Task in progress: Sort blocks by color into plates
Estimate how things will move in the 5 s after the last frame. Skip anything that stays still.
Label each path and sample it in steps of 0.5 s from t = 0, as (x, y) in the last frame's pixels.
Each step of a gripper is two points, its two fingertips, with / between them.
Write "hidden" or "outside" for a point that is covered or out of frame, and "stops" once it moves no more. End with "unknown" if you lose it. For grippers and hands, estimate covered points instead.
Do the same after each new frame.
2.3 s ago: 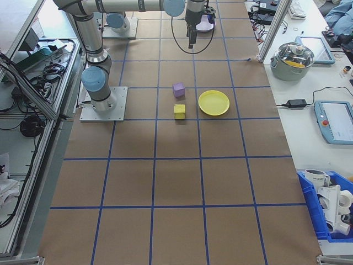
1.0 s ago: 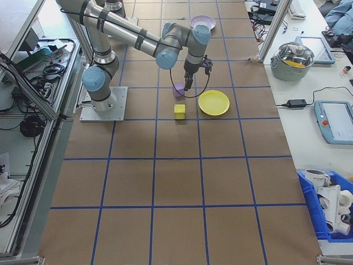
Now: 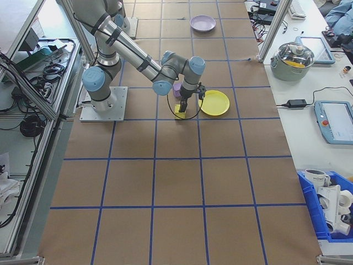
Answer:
yellow block: (180, 112) (180, 111) (179, 111) (181, 109) (183, 107) (186, 104) (199, 100) (214, 97) (212, 99) stops
left gripper: (181, 112)/(181, 102) (183, 113)/(182, 103) (184, 114)/(183, 103) (185, 113)/(184, 102) (185, 110)/(185, 100) (186, 107)/(186, 98) (199, 103)/(198, 94) (214, 98)/(213, 89) (211, 98)/(209, 86) (201, 93)/(198, 81) (188, 87)/(183, 76)

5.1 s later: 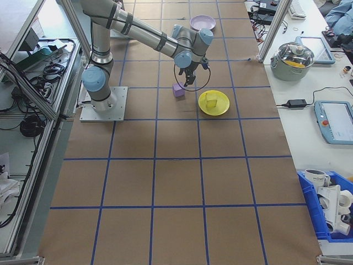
purple block: (179, 89) (179, 89) (179, 89) (179, 84) (181, 66) (180, 51) (178, 46) (179, 47) (180, 49) stops
left gripper: (186, 86)/(180, 75) (182, 90)/(176, 79) (180, 93)/(175, 82) (179, 87)/(177, 78) (180, 69)/(179, 61) (178, 53)/(179, 47) (177, 47)/(179, 40) (183, 47)/(183, 39) (189, 48)/(188, 38) (189, 44)/(186, 35) (185, 36)/(179, 28)

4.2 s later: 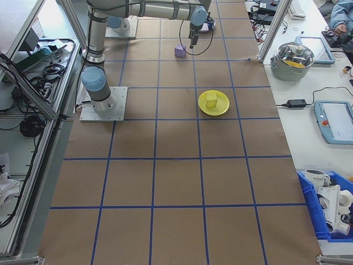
purple block: (180, 50) (180, 50) (180, 50) (180, 50) (180, 50) (180, 50) (181, 49) (185, 40) (192, 26) (200, 12) (201, 12)
left gripper: (191, 48)/(190, 38) (187, 40)/(182, 32) (184, 36)/(178, 27) (185, 39)/(180, 28) stops
right gripper: outside outside (179, 30)/(180, 21) (179, 45)/(180, 36) (179, 48)/(180, 39) (178, 50)/(180, 42) (179, 51)/(181, 43) (183, 41)/(185, 35) (190, 28)/(191, 22) (199, 13)/(199, 7) (200, 12)/(201, 7)

